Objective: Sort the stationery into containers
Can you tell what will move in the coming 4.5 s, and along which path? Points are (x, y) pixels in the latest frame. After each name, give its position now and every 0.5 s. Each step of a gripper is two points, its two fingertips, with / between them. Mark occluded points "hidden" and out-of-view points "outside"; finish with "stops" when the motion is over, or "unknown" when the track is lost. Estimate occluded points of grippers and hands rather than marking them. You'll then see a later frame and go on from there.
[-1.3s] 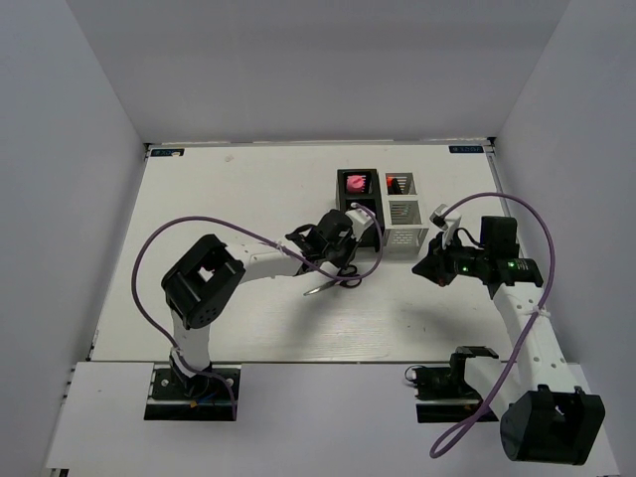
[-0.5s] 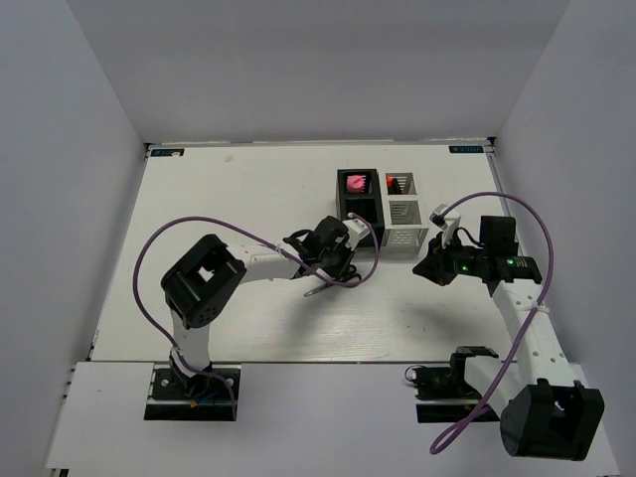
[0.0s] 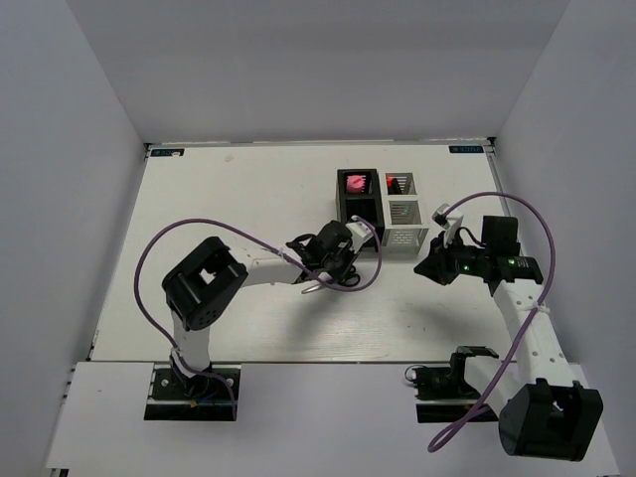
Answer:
black-handled scissors: (334, 282) (332, 286) (330, 287) (353, 256) (393, 177) (406, 172) (411, 174) (414, 193) (415, 214) (415, 214)
robot's left gripper: (344, 265)/(348, 269) (336, 271)/(342, 277) (339, 277)/(339, 277) (367, 236)/(367, 236) (402, 145)/(402, 145) (408, 156)/(408, 156) (412, 163)/(412, 163) (412, 178)/(412, 178) (413, 185)/(415, 185) (395, 178)/(421, 190)
robot's right gripper: (415, 268)/(416, 267) (415, 268)/(416, 267) (417, 267)/(418, 266) (416, 267)/(416, 267) (427, 259)/(427, 259) (427, 259)/(427, 259) (426, 259)/(426, 259) (426, 260)/(426, 260) (426, 262)/(426, 262) (421, 254)/(447, 248)

